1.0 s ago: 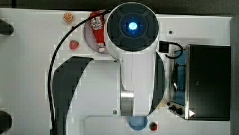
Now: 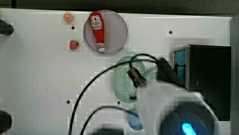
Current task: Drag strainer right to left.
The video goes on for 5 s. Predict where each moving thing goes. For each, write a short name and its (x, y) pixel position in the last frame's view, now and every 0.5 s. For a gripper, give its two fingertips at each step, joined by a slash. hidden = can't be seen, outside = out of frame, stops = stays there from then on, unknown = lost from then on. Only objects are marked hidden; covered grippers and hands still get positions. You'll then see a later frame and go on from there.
green oval strainer: (129, 79) (129, 79) (129, 79) (128, 79) (125, 79) (113, 79) (101, 78) (90, 78) (79, 75) (63, 76) (47, 77)
robot gripper: (148, 105)/(160, 96) (134, 79)/(133, 85) (128, 75)/(126, 80) (123, 76)/(122, 80) (117, 77)/(116, 80) (104, 77)/(103, 80) (92, 76)/(91, 80) (80, 76)/(79, 79) (68, 73)/(67, 76) (54, 73)/(53, 76) (43, 75)/(42, 79)

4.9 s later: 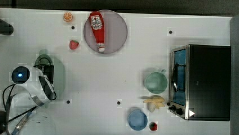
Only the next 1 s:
green oval strainer: (49, 77) (42, 78) (48, 80)
robot gripper: (45, 75)/(44, 78) (38, 75)/(36, 80) (35, 70)/(32, 80)

